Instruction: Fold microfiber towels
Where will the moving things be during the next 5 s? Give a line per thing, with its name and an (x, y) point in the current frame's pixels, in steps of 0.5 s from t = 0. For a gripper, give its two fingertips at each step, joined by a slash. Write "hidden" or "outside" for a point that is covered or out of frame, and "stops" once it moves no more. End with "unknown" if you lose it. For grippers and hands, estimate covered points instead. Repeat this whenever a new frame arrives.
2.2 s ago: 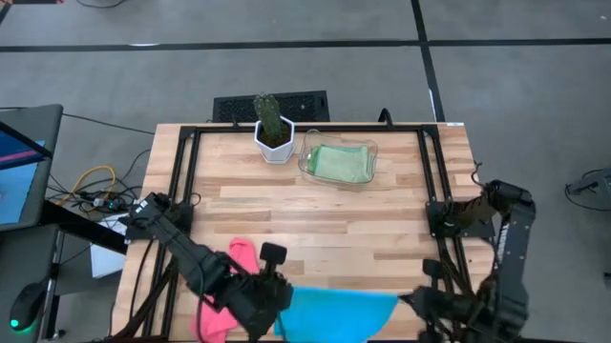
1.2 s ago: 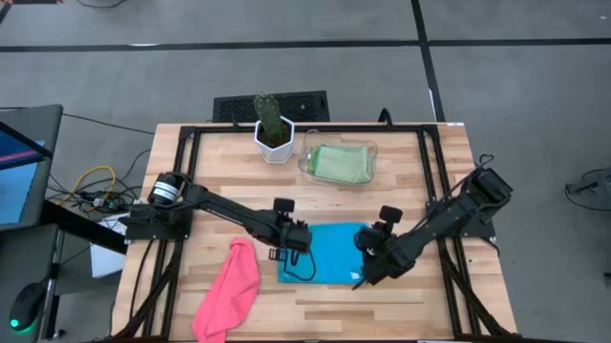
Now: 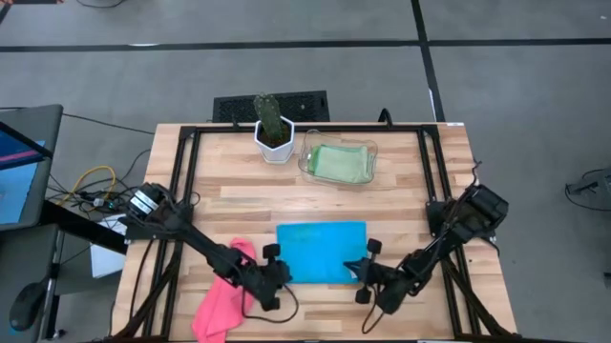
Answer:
robot's left gripper: (292, 278)/(292, 278) (279, 284)/(279, 284) (312, 248)/(312, 248) (329, 237)/(329, 237) (325, 235)/(325, 235) (327, 239)/(327, 239) (325, 232)/(325, 232) (327, 229)/(327, 229) (327, 227)/(327, 227) (325, 227)/(325, 227) (304, 232)/(304, 232)
robot's right gripper: (344, 264)/(344, 264) (344, 267)/(344, 267) (354, 274)/(355, 272) (363, 232)/(367, 224) (358, 226)/(361, 216) (358, 228)/(360, 221) (360, 226)/(361, 225) (356, 227)/(356, 227) (341, 221)/(341, 221) (332, 213)/(333, 213) (326, 211)/(326, 211)

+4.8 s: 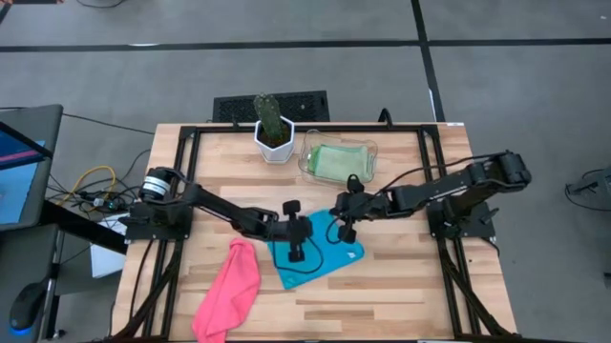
robot's left gripper: (312, 231)/(312, 231) (299, 235)/(299, 235) (299, 236)/(299, 236) (300, 236)/(300, 236) (300, 236)/(300, 236) (299, 234)/(299, 234) (314, 216)/(314, 216) (311, 222)/(311, 222) (308, 222)/(308, 222) stops
robot's right gripper: (330, 212)/(330, 212) (317, 211)/(317, 211) (303, 216)/(303, 215) (301, 223)/(301, 222) (300, 223)/(300, 220) (297, 225)/(298, 216) (318, 227)/(319, 220) (320, 248)/(321, 246) (320, 256)/(320, 256) (324, 261)/(324, 260) (325, 261)/(325, 260)

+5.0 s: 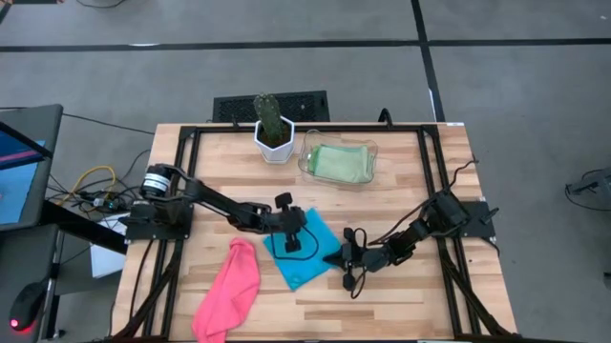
blue microfiber towel: (305, 249) (304, 249) (304, 250) (304, 250) (303, 249) (301, 248) (301, 248) (302, 248) (304, 251) (308, 258) (310, 263)
robot's left gripper: (306, 222)/(306, 222) (301, 223)/(301, 223) (292, 226)/(292, 226) (290, 225)/(290, 225) (292, 225)/(292, 225) (284, 224)/(284, 224) (263, 236)/(263, 236) (262, 244)/(262, 244) (267, 258)/(267, 258) (272, 278)/(272, 278) (268, 277)/(268, 277)
robot's right gripper: (325, 261)/(325, 260) (324, 259)/(324, 258) (324, 259)/(325, 258) (317, 251)/(318, 249) (300, 221)/(301, 219) (296, 215)/(297, 213) (302, 251)/(302, 246) (293, 281)/(291, 272) (304, 287)/(303, 280) (314, 295)/(314, 289) (317, 297)/(317, 291)

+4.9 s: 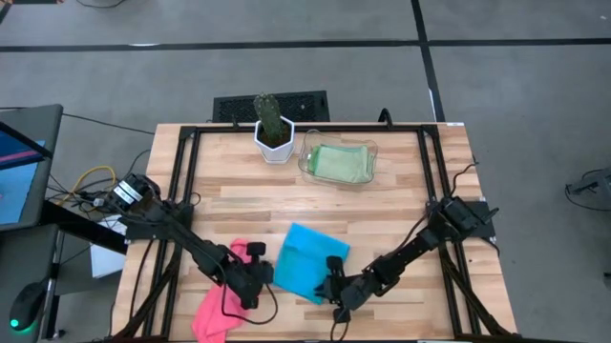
robot's right gripper: (317, 296)/(317, 291) (317, 297)/(317, 291) (318, 296)/(317, 291) (318, 296)/(318, 291) (318, 296)/(318, 291) (318, 297)/(318, 291) (325, 300)/(324, 295) (321, 300)/(321, 295) (324, 304)/(323, 299) stops

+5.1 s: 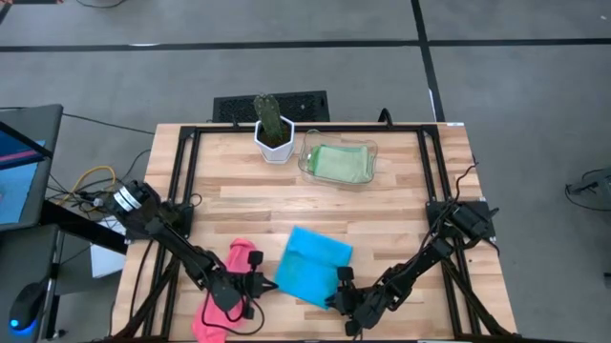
robot's left gripper: (279, 286)/(279, 286) (277, 291)/(277, 291) (287, 289)/(287, 289) (284, 289)/(284, 289) (284, 287)/(284, 287) (285, 289)/(285, 289) (286, 289)/(286, 289) (289, 297)/(289, 297) (277, 295)/(277, 296) (277, 282)/(270, 296) (277, 284)/(272, 295)
robot's right gripper: (329, 305)/(328, 300) (329, 305)/(328, 300) (328, 304)/(328, 299) (329, 305)/(329, 300) (335, 313)/(334, 308) (330, 320)/(327, 307) (329, 314)/(326, 301) (328, 308)/(328, 304) stops

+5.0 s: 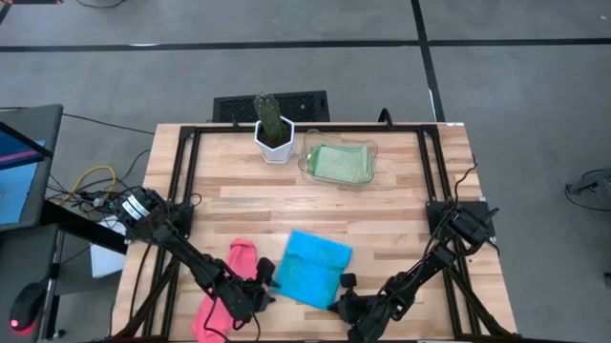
blue microfiber towel: (311, 269) (311, 269) (314, 267) (319, 261) (325, 254) (330, 247) (333, 245) (335, 243) (335, 238) stops
robot's left gripper: (277, 284)/(272, 295) (274, 286)/(273, 289) (276, 287)/(276, 287) (284, 276)/(284, 276) (302, 253)/(302, 253) (308, 236)/(308, 236) (311, 228)/(311, 228) (314, 226)/(314, 226) (316, 214)/(315, 220) (321, 216)/(320, 224) (313, 228)/(313, 228)
robot's right gripper: (329, 306)/(329, 305) (329, 306)/(329, 305) (328, 310)/(328, 309) (334, 299)/(334, 298) (347, 278)/(348, 277) (360, 259)/(360, 259) (364, 247)/(364, 247) (366, 241)/(367, 240) (366, 238)/(368, 234) (360, 235)/(363, 231) (355, 233)/(357, 229)

